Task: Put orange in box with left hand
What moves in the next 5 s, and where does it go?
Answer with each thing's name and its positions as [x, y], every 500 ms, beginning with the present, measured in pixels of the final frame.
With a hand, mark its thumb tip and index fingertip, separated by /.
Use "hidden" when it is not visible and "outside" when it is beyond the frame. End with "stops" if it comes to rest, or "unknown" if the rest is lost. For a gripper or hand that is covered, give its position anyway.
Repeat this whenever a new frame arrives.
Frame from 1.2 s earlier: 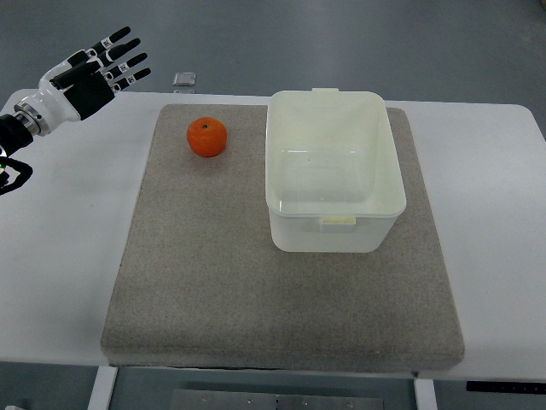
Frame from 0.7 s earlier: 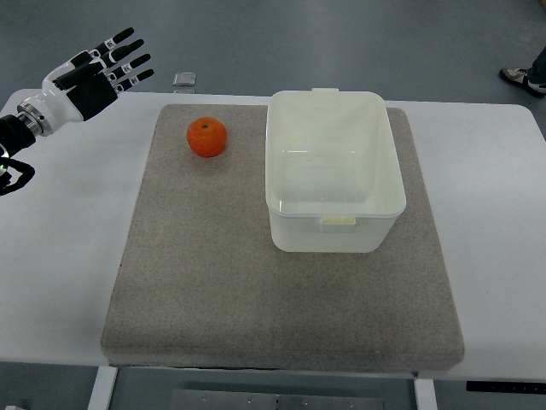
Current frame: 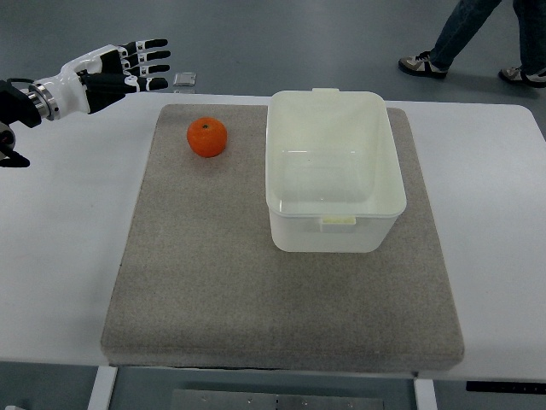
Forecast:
orange: [206, 137] [206, 137] [206, 137] [206, 137] [208, 137] [211, 138] [204, 100] [222, 79] [257, 80] [317, 106] [336, 133]
white and black robot hand: [166, 84]/[166, 42] [178, 108]/[190, 58] [190, 132]/[214, 75] [197, 148]/[224, 94] [201, 156]/[227, 109] [202, 158]/[225, 121] [193, 121]/[219, 82] [206, 103]/[243, 61] [237, 105]/[283, 62] [295, 129]/[344, 89] [317, 154]/[359, 118]

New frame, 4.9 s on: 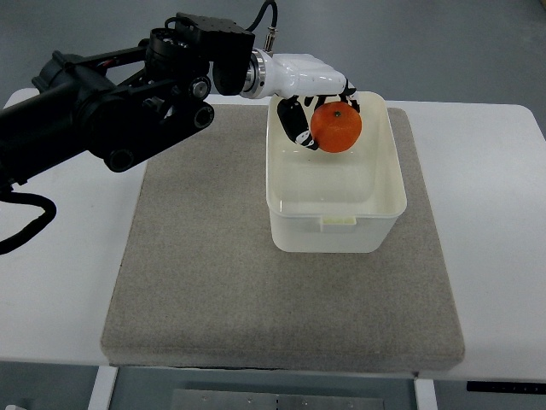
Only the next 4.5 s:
orange: [335, 126] [338, 145] [339, 159] [336, 180] [334, 172] [334, 166] stops
white and black robot hand: [317, 148]/[359, 111] [320, 165]/[360, 130] [326, 164]/[371, 118] [319, 152]/[362, 90] [292, 117]/[309, 57] [260, 89]/[256, 36] [211, 81]/[209, 49] [172, 66]/[174, 47] [150, 58]/[152, 42] [151, 59]/[153, 43]

